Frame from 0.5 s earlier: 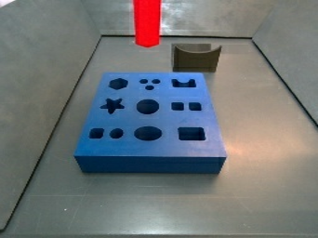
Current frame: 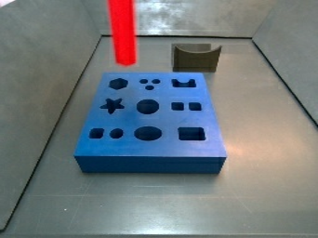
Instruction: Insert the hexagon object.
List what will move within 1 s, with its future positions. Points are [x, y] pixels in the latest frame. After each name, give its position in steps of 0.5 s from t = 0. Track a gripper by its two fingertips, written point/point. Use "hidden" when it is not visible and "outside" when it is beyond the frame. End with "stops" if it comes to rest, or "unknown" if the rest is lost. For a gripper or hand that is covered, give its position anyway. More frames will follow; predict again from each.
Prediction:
red hexagonal peg: [123, 23] [111, 48] [116, 65]
robot gripper: outside [92, 31]/[119, 30] [100, 50]/[125, 51]

